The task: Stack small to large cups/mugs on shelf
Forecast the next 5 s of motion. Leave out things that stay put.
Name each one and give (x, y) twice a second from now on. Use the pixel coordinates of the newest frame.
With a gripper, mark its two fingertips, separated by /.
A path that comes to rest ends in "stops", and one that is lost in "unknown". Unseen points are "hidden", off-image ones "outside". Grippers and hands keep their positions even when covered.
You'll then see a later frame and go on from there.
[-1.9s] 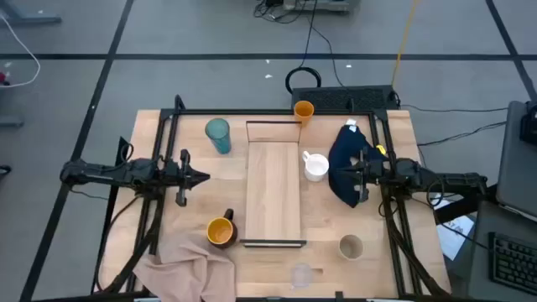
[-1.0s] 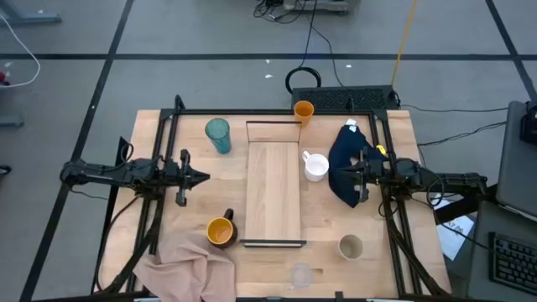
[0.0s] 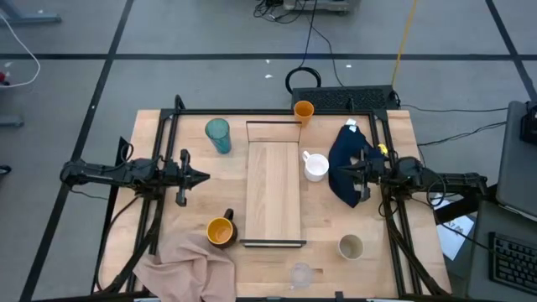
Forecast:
robot's left gripper: (211, 176)/(211, 178) (194, 155)/(193, 157) (189, 145)/(189, 146) (179, 136)/(178, 137) (188, 131)/(188, 131) (197, 132)/(198, 133) (203, 132)/(211, 142) (201, 138)/(205, 148) (211, 139)/(212, 148) (215, 134)/(215, 144) (216, 135)/(217, 144)
robot's right gripper: (336, 171)/(336, 170) (365, 154)/(364, 153) (401, 144)/(401, 144) (384, 145)/(383, 145) (363, 140)/(361, 139) (332, 142)/(332, 139) (329, 144)/(328, 141) (324, 150)/(324, 147) stops

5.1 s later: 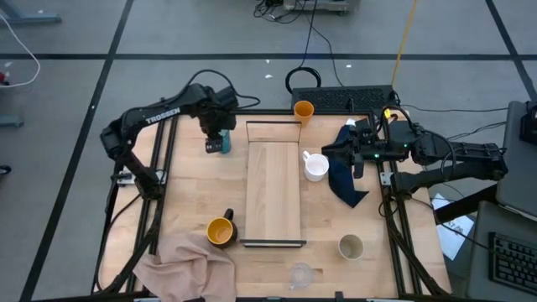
teal translucent tumbler: (219, 136) (219, 135) (214, 134) (214, 139) (230, 157) (248, 178) (262, 197) (272, 205) (279, 204) stops
robot's left gripper: (216, 135)/(217, 144) (215, 136)/(216, 140) (212, 137)/(212, 138) (206, 141)/(206, 141) (225, 156)/(225, 156) (235, 175)/(235, 175) (247, 188)/(247, 188) (259, 194)/(259, 194) (263, 191)/(263, 192) (265, 190)/(265, 191) (269, 190)/(269, 190)
robot's right gripper: (321, 152)/(321, 150) (321, 152)/(321, 150) (321, 152)/(321, 150) (318, 158)/(318, 155) (303, 164)/(306, 154) (291, 185)/(291, 174) (293, 195)/(285, 186) (293, 209)/(282, 203) (296, 215)/(284, 211) (299, 220)/(286, 217) (297, 218)/(285, 215)

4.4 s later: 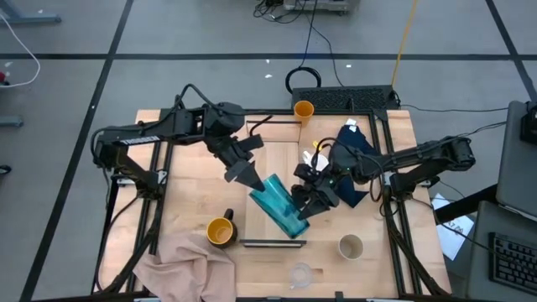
teal translucent tumbler: (279, 206) (280, 206) (281, 206) (282, 206) (282, 206) (282, 206) (282, 206) (283, 207) (282, 206) (278, 199) (276, 194)
robot's left gripper: (264, 190)/(264, 190) (269, 190)/(269, 190) (271, 188)/(271, 188) (273, 185)/(273, 185) (274, 184)/(274, 185) (274, 183)/(274, 184) (274, 184)/(274, 186) (273, 182)/(273, 187) (266, 160)/(266, 164) (241, 123)/(237, 127) (210, 101)/(203, 107)
robot's right gripper: (299, 219)/(286, 216) (298, 219)/(286, 216) (295, 217)/(283, 213) (295, 217)/(284, 213) (295, 217)/(284, 213) (295, 217)/(284, 213) (296, 217)/(284, 214) (296, 218)/(285, 215) (296, 218)/(285, 215) (290, 213)/(280, 205) (285, 208)/(278, 197)

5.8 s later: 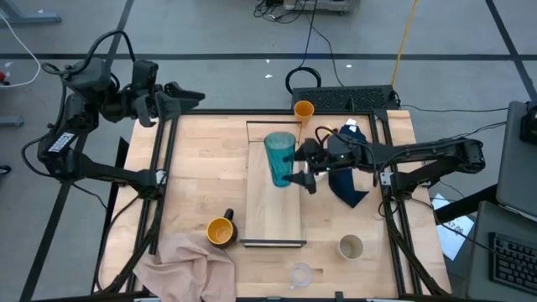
teal translucent tumbler: (280, 158) (285, 138) (295, 138) (294, 138) (292, 137) (290, 137) (290, 139) (288, 141) (284, 141) stops
robot's left gripper: (206, 96)/(200, 102) (205, 90)/(201, 96) (201, 75)/(201, 78) (197, 85)/(205, 91) (198, 88)/(206, 95) stops
robot's right gripper: (282, 176)/(283, 160) (282, 157)/(289, 139) (290, 154)/(299, 140) (288, 155)/(297, 140) (284, 159)/(292, 144) (286, 149)/(296, 136) (285, 152)/(295, 139) (282, 156)/(290, 142) (279, 156)/(288, 142) (281, 157)/(289, 144) (282, 164)/(290, 150)

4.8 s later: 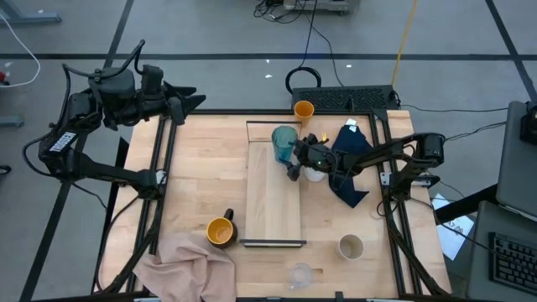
white mug: (315, 167) (329, 171) stops
robot's left gripper: (197, 89)/(206, 96) (197, 90)/(206, 96) (197, 89)/(206, 96) (197, 89)/(206, 96) (200, 105)/(210, 113) (198, 146)/(207, 157) (203, 180)/(213, 193) (209, 207)/(218, 223) (208, 210)/(216, 226) (207, 206)/(213, 223) (210, 211)/(213, 225)
robot's right gripper: (280, 161)/(289, 146) (281, 164)/(290, 150) (284, 164)/(293, 149) (287, 175)/(293, 159) (298, 164)/(304, 150) (307, 166)/(310, 151) (311, 167)/(314, 151) (324, 166)/(322, 151) (328, 171)/(326, 156) stops

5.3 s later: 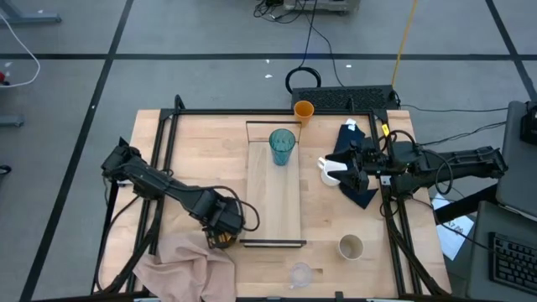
black mug with yellow interior: (222, 231) (222, 231) (223, 231) (222, 233) (219, 236) (221, 215) (226, 191) (232, 175) (238, 161) (243, 155) (247, 155)
robot's left gripper: (210, 215)/(214, 228) (210, 214)/(214, 227) (210, 216)/(213, 229) (212, 223)/(212, 224) (213, 221)/(214, 221) (210, 204)/(210, 205) (213, 180)/(214, 180) (223, 165)/(224, 165) (225, 157)/(226, 157) (230, 156)/(230, 156) (234, 150)/(235, 150)

